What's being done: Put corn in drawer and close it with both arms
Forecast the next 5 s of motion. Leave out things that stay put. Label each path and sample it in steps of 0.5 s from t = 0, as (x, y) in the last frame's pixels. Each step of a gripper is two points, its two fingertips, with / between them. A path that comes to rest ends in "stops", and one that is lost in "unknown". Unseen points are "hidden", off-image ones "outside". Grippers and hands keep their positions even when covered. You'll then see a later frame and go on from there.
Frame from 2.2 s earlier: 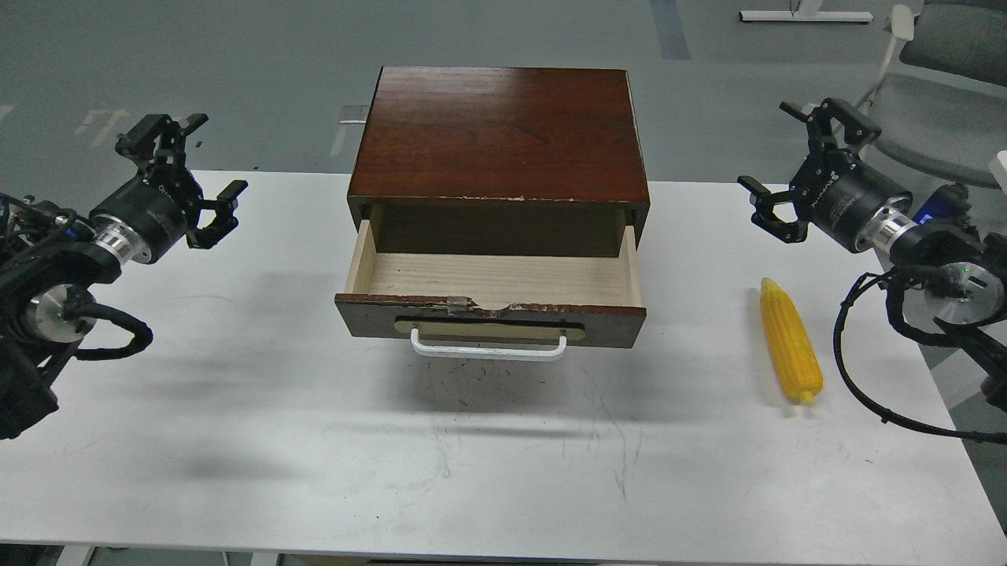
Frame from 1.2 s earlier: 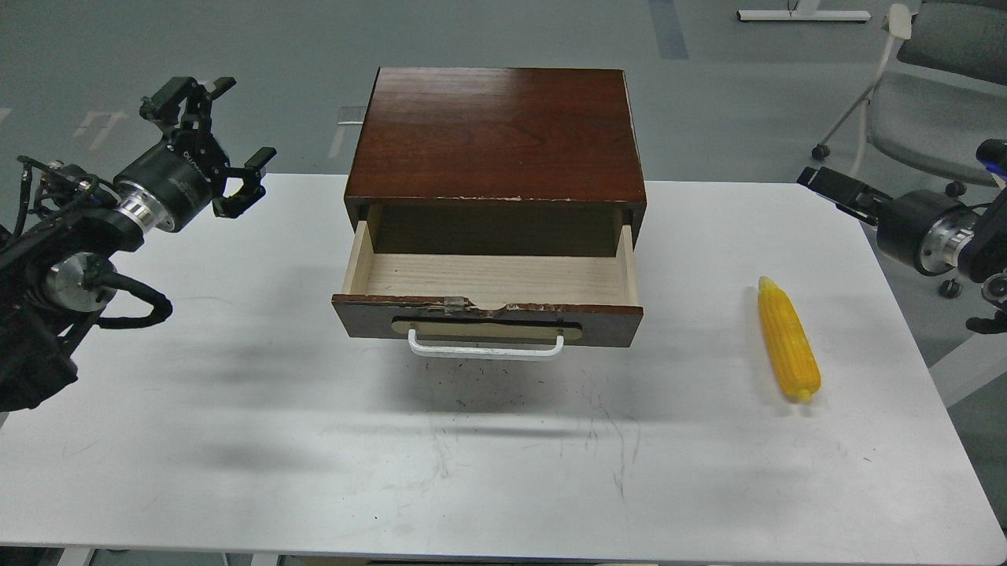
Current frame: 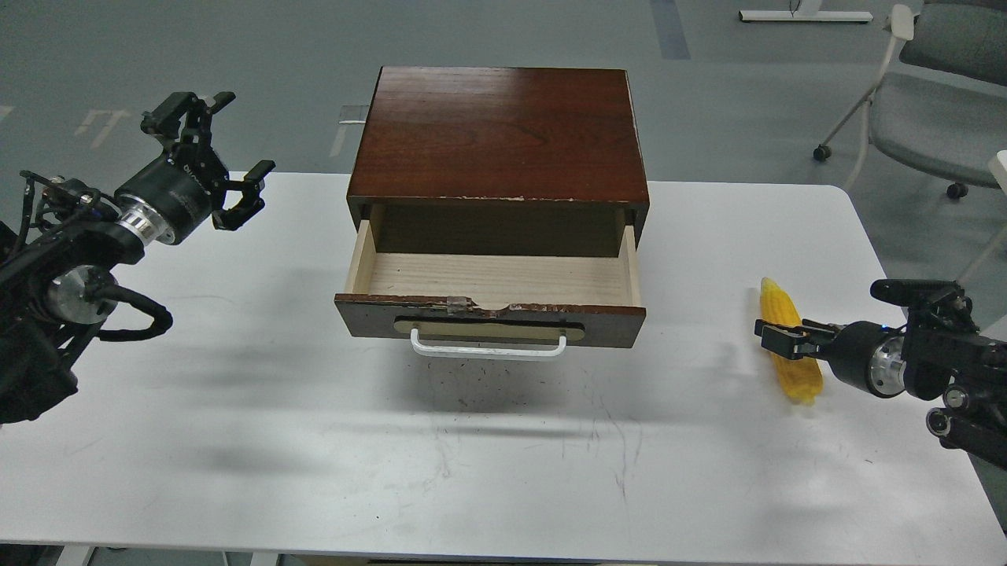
yellow corn cob: (791, 341) (793, 332) (707, 128) (552, 161) (490, 228) (466, 252) (448, 252) (453, 255) (469, 275) (475, 289) (475, 289)
robot's left gripper: (221, 91)/(262, 153) (221, 92)/(263, 154) (221, 92)/(262, 154) (220, 92)/(262, 154) (208, 95)/(250, 158) (200, 96)/(243, 158) (200, 101)/(242, 163) (202, 106)/(243, 167) (200, 105)/(242, 166) (189, 89)/(232, 151) outside/(193, 2)
robot's right gripper: (767, 325)/(782, 326) (782, 317)/(782, 317) (730, 95)/(730, 95) (532, 148)/(532, 148) (498, 252)/(500, 229) (482, 296)/(488, 220) (477, 301)/(484, 222) (455, 234)/(481, 164) outside (833, 0)/(781, 79) (903, 115)/(844, 173)

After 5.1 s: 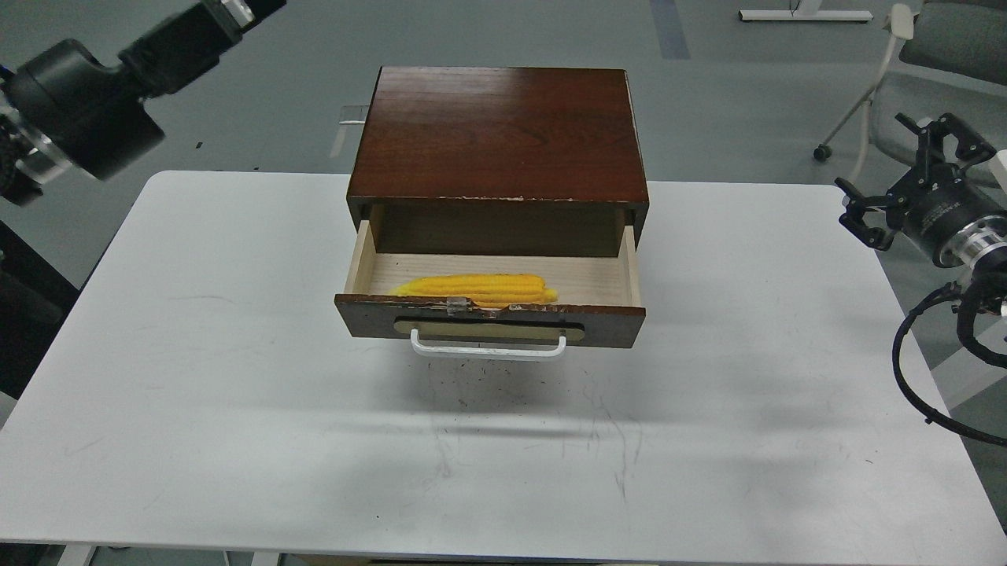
robot's left gripper: outside (522, 279)/(510, 232) (568, 362)/(568, 362) (565, 422)/(565, 422) (547, 398)/(547, 398) (519, 400)/(519, 400) (481, 382)/(481, 382) (467, 370)/(467, 370) (458, 366)/(458, 366) (458, 360)/(458, 360) (458, 341)/(458, 341)
robot's right gripper: (902, 119)/(844, 177) (910, 140)/(855, 195) (924, 136)/(868, 191) (896, 147)/(845, 202) (894, 155)/(844, 209) (893, 156)/(843, 211) (892, 164)/(844, 218) (891, 168)/(843, 222) (886, 176)/(840, 229) stops

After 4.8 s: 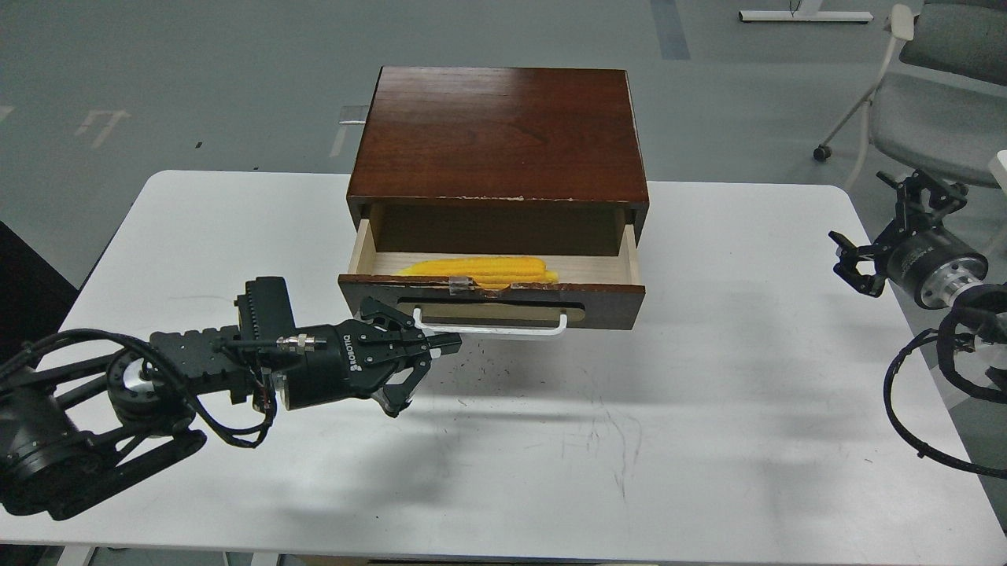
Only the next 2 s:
yellow corn cob: (478, 274) (478, 270) (478, 247) (485, 238) hidden
wooden drawer with white handle: (494, 270) (494, 267) (496, 247) (499, 234) (497, 219)
robot's left gripper: (458, 343)/(458, 343) (456, 337)/(456, 337) (467, 314)/(467, 314) (476, 299)/(476, 299) (489, 273)/(489, 273)

